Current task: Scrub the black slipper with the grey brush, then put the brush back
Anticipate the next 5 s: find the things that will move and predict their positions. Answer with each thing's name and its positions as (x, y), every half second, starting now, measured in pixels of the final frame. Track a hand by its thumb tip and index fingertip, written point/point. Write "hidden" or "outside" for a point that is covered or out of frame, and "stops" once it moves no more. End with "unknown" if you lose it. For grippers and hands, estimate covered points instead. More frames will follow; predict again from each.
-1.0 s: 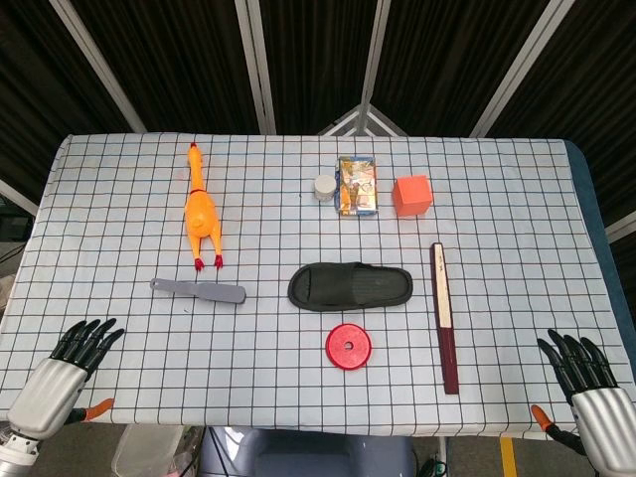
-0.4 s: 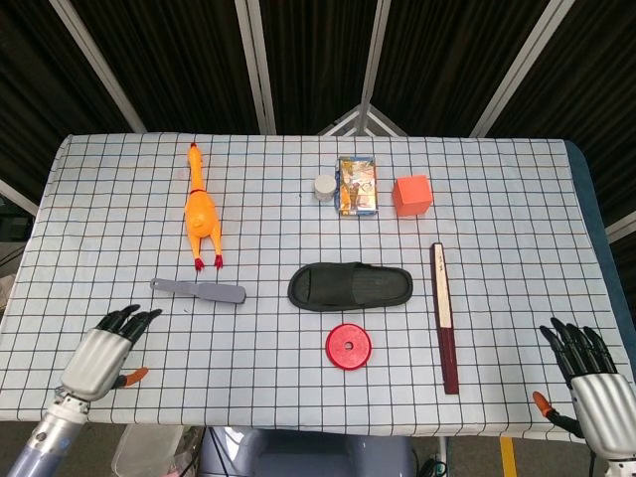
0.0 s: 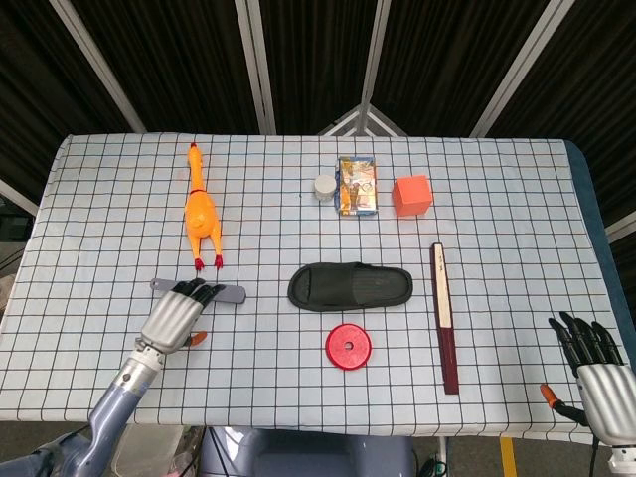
grey brush: (199, 291) (199, 291) (199, 291) (199, 290) (199, 291) (202, 294) (210, 279) (225, 253) (251, 253) (274, 255) (289, 261)
left robot hand: (206, 334)/(225, 286) (232, 311)/(249, 275) (232, 306)/(246, 271) (229, 306)/(242, 275) (229, 306)/(241, 277) (232, 305)/(241, 280) (241, 291)/(251, 266) (259, 266)/(270, 240) (285, 265)/(297, 237) (308, 268)/(320, 240) (322, 276)/(335, 249)
right robot hand: (543, 385)/(550, 319) (557, 379)/(569, 312) (564, 381)/(579, 314) (564, 379)/(579, 312) (566, 379)/(582, 312) (559, 381)/(571, 314) (496, 367)/(483, 312) (412, 355)/(382, 319) (361, 353)/(331, 322) (348, 344)/(318, 315) (348, 342)/(319, 313)

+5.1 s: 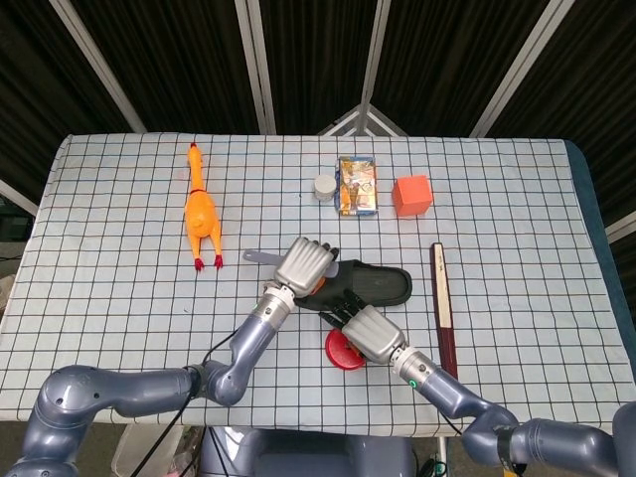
grey brush: (292, 262) (308, 263) (305, 264) (282, 265) (303, 266) (312, 268) (285, 266) (259, 267) (204, 291) (167, 308) (164, 304)
left robot hand: (324, 278)/(338, 251) (339, 279)/(353, 252) (335, 279)/(349, 252) (314, 277)/(326, 250) (335, 278)/(346, 250) (343, 282)/(356, 256) (317, 279)/(330, 252) (293, 280)/(306, 253) (239, 306)/(252, 280) (197, 321)/(209, 293) (197, 324)/(216, 279)
right robot hand: (348, 342)/(319, 313) (347, 342)/(318, 312) (345, 343)/(316, 315) (344, 345)/(315, 317) (346, 345)/(317, 316) (346, 345)/(318, 317) (346, 345)/(317, 316) (373, 323)/(350, 281) (476, 301)/(466, 253) (538, 310)/(534, 261) (542, 319)/(538, 270)

